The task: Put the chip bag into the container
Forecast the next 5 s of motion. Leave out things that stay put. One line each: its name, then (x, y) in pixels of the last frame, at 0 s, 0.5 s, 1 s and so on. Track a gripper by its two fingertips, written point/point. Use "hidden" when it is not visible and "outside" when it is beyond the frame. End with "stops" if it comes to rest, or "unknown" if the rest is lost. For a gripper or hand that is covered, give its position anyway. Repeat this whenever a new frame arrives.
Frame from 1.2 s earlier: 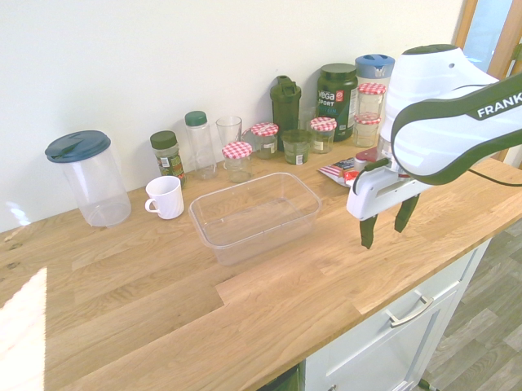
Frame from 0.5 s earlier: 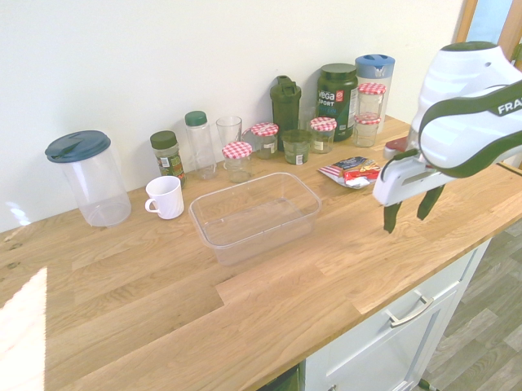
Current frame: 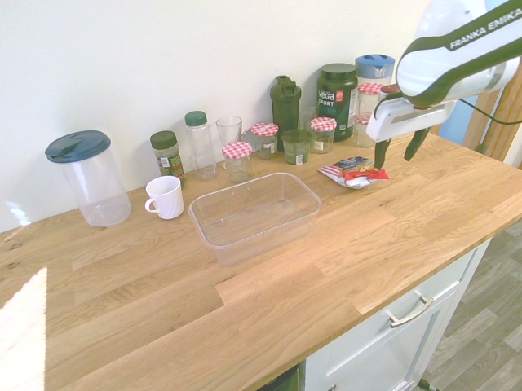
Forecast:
red chip bag: (353, 172) (353, 172) (353, 173) (352, 173) (352, 173) (356, 172) (360, 165) (344, 158) (314, 168) (294, 195) (274, 222)
robot gripper: (378, 169)/(407, 160) (365, 166)/(391, 159) (361, 176)/(385, 169) (355, 181)/(378, 175) (358, 181)/(377, 175) (367, 182)/(378, 177) (369, 174)/(376, 170) (351, 163)/(358, 159) (322, 172)/(330, 167) (303, 197)/(311, 192) (284, 222)/(293, 217)

